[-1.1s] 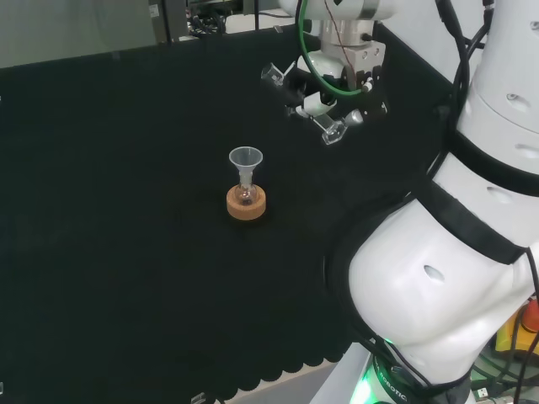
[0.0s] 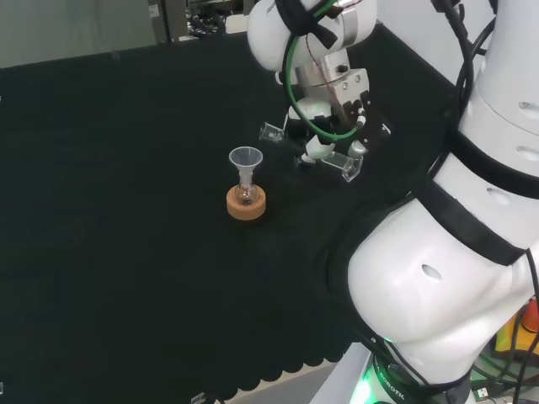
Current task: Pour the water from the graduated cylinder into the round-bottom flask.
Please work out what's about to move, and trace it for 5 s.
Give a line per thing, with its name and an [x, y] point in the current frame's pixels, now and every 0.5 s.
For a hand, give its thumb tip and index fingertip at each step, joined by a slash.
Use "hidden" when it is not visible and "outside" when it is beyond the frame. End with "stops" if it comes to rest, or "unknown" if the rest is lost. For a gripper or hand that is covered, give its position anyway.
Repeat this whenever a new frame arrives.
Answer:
clear graduated cylinder: [308, 150] [307, 149] [303, 141] [295, 147] [298, 147] [301, 145] [302, 143] [302, 142] [302, 140] stops
black and white robot hand: [299, 162]/[292, 135] [297, 161]/[290, 135] [293, 155]/[285, 127] [284, 162]/[277, 134] [287, 162]/[279, 137] [290, 161]/[281, 137] [291, 160]/[281, 136] [291, 159]/[281, 136] stops

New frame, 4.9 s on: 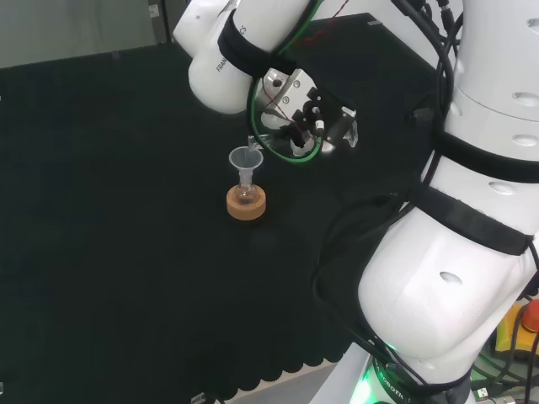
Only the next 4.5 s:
clear graduated cylinder: [302, 138] [302, 137] [303, 136] [303, 136] [303, 135] [301, 135] [296, 136] [293, 134] [295, 131] [305, 122]
black and white robot hand: [293, 156]/[280, 135] [294, 156]/[281, 135] [296, 155]/[282, 134] [296, 154]/[282, 133] [295, 153]/[282, 133] [294, 153]/[280, 133] [289, 153]/[276, 133] [284, 150]/[274, 128] [285, 145]/[277, 120] [294, 134]/[291, 107]

